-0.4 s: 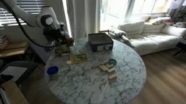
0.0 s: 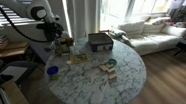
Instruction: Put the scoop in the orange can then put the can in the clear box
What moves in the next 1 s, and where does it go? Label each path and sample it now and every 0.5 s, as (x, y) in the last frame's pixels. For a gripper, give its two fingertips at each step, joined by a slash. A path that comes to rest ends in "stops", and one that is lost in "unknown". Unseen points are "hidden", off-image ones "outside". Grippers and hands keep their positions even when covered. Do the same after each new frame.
gripper: (61, 37)/(53, 37) (52, 33)/(43, 30) (48, 32)/(40, 27)

